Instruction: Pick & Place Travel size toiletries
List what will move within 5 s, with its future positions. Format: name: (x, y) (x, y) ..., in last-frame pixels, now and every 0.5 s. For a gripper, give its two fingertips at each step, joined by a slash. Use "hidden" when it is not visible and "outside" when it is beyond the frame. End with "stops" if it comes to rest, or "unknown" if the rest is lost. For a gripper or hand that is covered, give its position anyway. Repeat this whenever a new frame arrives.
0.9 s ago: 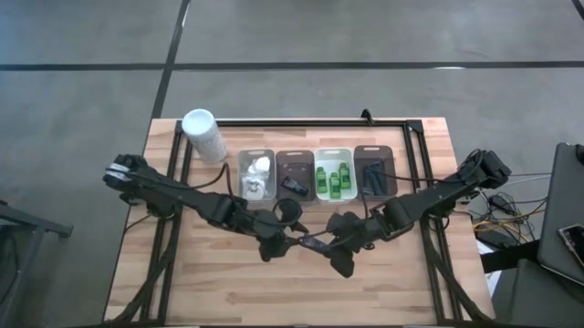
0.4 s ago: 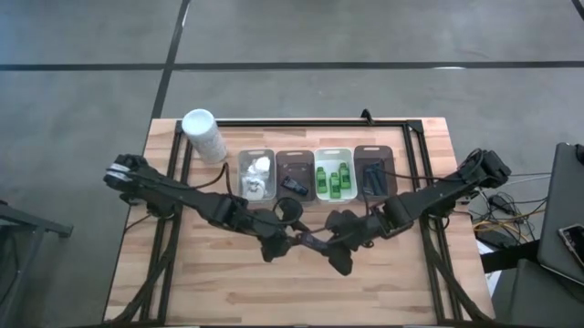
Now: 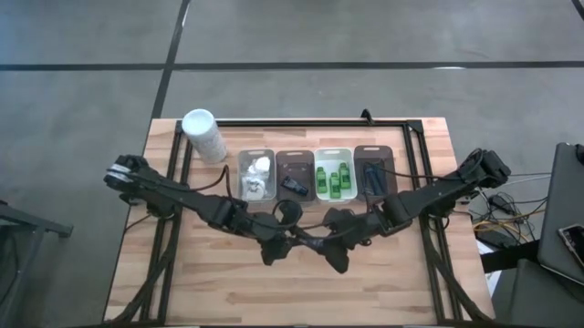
dark travel-size tube: (309, 241) (308, 241) (293, 207) (293, 172) stops
robot's left gripper: (309, 236)/(305, 242) (305, 238)/(304, 238) (286, 205)/(286, 206) (285, 175)/(285, 176) (294, 170)/(296, 171) (294, 178)/(302, 187) (292, 221)/(296, 234) (281, 250)/(280, 264) (288, 218)/(283, 230) (263, 167)/(257, 179) (245, 170)/(241, 181)
robot's right gripper: (319, 252)/(320, 247) (318, 256)/(321, 248) (329, 249)/(335, 238) (337, 229)/(347, 219) (336, 229)/(348, 218) (340, 238)/(351, 226) (344, 245)/(353, 233) (338, 273)/(339, 260) (334, 243)/(329, 232) (360, 203)/(354, 191) (369, 207)/(361, 191)

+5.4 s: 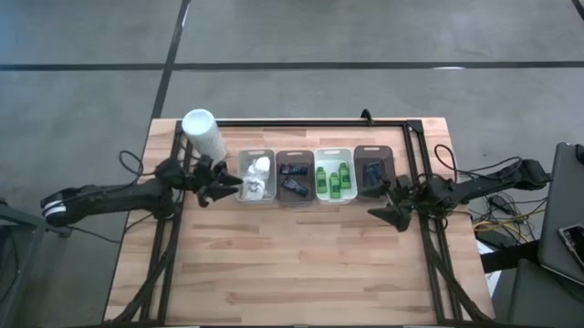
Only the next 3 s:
robot's left gripper: (242, 181)/(238, 188) (239, 196)/(234, 204) (221, 203)/(210, 212) stops
robot's right gripper: (367, 211)/(359, 194) (361, 213)/(357, 203) (370, 206)/(364, 198) (389, 167)/(380, 158) (389, 166)/(380, 157) (372, 194)/(370, 174) (369, 196)/(368, 177)

